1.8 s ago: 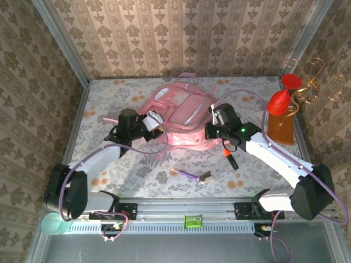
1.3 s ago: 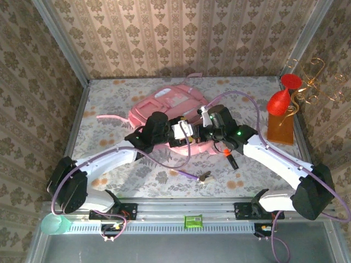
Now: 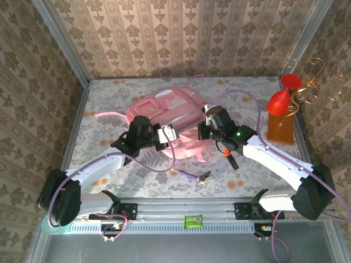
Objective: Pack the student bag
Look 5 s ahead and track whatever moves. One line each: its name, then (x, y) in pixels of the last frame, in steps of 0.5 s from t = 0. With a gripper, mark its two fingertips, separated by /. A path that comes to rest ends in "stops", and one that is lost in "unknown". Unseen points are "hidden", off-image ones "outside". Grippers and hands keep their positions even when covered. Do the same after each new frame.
robot's left gripper: (176, 132)/(177, 133) (157, 120)/(162, 128) (172, 117)/(179, 132) (178, 127)/(178, 127) (172, 128)/(172, 128) (164, 128)/(165, 129) (163, 127)/(163, 128) (146, 117)/(152, 123) (143, 114)/(156, 119) (154, 121)/(165, 124) (158, 131)/(169, 132)
robot's right gripper: (201, 126)/(201, 126) (201, 120)/(202, 120) (187, 128)/(188, 128) (187, 126)/(188, 126) (192, 125)/(192, 125) (197, 117)/(198, 117) (196, 113)/(197, 113) (190, 127)/(190, 127) (184, 128)/(194, 127) (177, 113)/(184, 115) (177, 116)/(177, 116)

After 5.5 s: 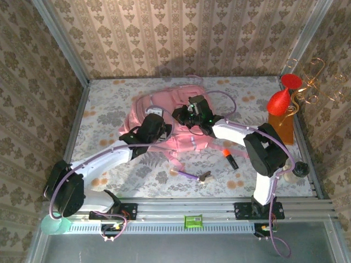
pink backpack: (172, 119) (172, 119) (172, 119) (173, 118) (174, 118) (175, 117) (178, 115) (179, 114) (177, 113) (177, 113) (180, 114)
robot's left gripper: (154, 125)/(167, 126) (152, 121)/(164, 122) (155, 120)/(158, 120) (155, 120)/(156, 120) (152, 121)/(153, 121) (146, 121)/(147, 122) (164, 126)/(165, 127) (172, 129)/(173, 130) (170, 130)/(171, 131) (156, 126)/(156, 126) (170, 128)/(170, 129)
robot's right gripper: (171, 115)/(172, 116) (172, 113)/(172, 114) (173, 113)/(173, 113) (174, 112)/(174, 113) (173, 113)/(173, 113) (172, 113)/(172, 113) (181, 109)/(181, 109) (187, 114)/(197, 115) (184, 117)/(186, 118) (186, 116)/(187, 116) (193, 108)/(196, 108)

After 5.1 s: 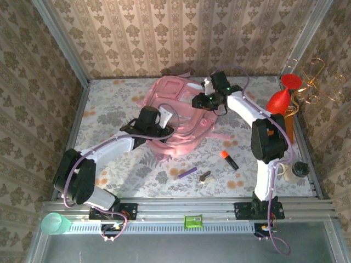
pink backpack: (180, 114) (180, 115) (181, 116) (183, 116) (184, 116) (183, 115) (183, 115) (185, 114) stops
robot's left gripper: (172, 129)/(173, 130) (180, 133)/(181, 133) (161, 130)/(162, 130) (163, 130)/(164, 130) (175, 134)/(176, 135) (176, 135)/(177, 135) (166, 129)/(166, 129) (168, 127)/(168, 127) (166, 129)/(168, 130) (173, 133)/(179, 138) (176, 134)/(176, 134)
robot's right gripper: (193, 106)/(199, 107) (189, 118)/(198, 121) (198, 120)/(198, 120) (199, 111)/(203, 112) (206, 127)/(219, 131) (198, 130)/(206, 133) (203, 125)/(204, 126) (206, 122)/(206, 122) (212, 122)/(212, 123) stops

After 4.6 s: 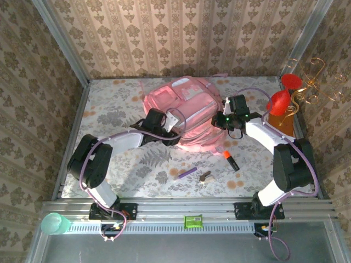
robot's left gripper: (174, 133)/(180, 137) (175, 132)/(175, 132) (176, 130)/(181, 137) (179, 131)/(183, 136) (182, 133)/(182, 134) (173, 132)/(173, 132) (169, 124)/(177, 131) (197, 115)/(203, 126) (197, 120)/(198, 121) (185, 106)/(185, 107) (184, 108)/(185, 108)
robot's right gripper: (212, 122)/(212, 122) (215, 123)/(215, 123) (215, 124)/(216, 124) (215, 124)/(216, 124) (216, 124)/(217, 124) (217, 123)/(218, 123) (217, 124)/(217, 124) (211, 125)/(211, 125) (210, 127)/(211, 127) (221, 135)/(236, 139) (224, 159)/(239, 161)

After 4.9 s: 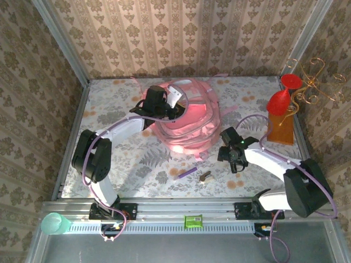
orange and black highlighter: (233, 162) (229, 154) (218, 142) (189, 117) (185, 113) (184, 113) (184, 113) (184, 113) (183, 109) (181, 107) (179, 108)
small brown and white stapler: (206, 178) (206, 178) (206, 178) (206, 178) (206, 178) (206, 178) hidden hidden hidden hidden (185, 109)
robot's left gripper: (184, 107)/(185, 108) (184, 108)/(185, 109) (183, 108)/(184, 109) (184, 101)/(185, 102) (184, 98)/(185, 99) (183, 98)/(184, 98) stops
robot's right gripper: (224, 157)/(240, 161) (226, 157)/(231, 158) (218, 134)/(221, 136) (187, 110)/(189, 112) (188, 109)/(198, 114) (198, 171)/(217, 165) (199, 179)/(213, 174) (200, 167)/(212, 164) (184, 109)/(196, 109) (187, 114)/(205, 110) (182, 174)/(190, 158)

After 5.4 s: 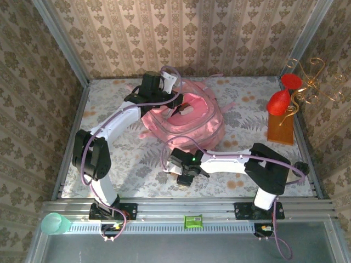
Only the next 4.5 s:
purple pen: hidden (187, 171) (194, 124) (189, 113) (189, 115) hidden hidden hidden hidden hidden
robot's left gripper: (183, 96)/(183, 97) (182, 97)/(183, 98) (184, 98)/(185, 98) (186, 99)/(186, 99) (186, 101)/(186, 101) (180, 111)/(188, 117) (162, 111)/(170, 110) (168, 114)/(175, 114) (173, 121)/(175, 121) (176, 125)/(177, 125)
robot's right gripper: (182, 180)/(185, 168) (183, 178)/(183, 176) (194, 118)/(196, 118) (192, 103)/(195, 109) (202, 108)/(212, 113) (207, 118)/(218, 122) (205, 130)/(213, 132) (212, 120)/(216, 122) (212, 111)/(217, 112) (213, 121)/(224, 122)

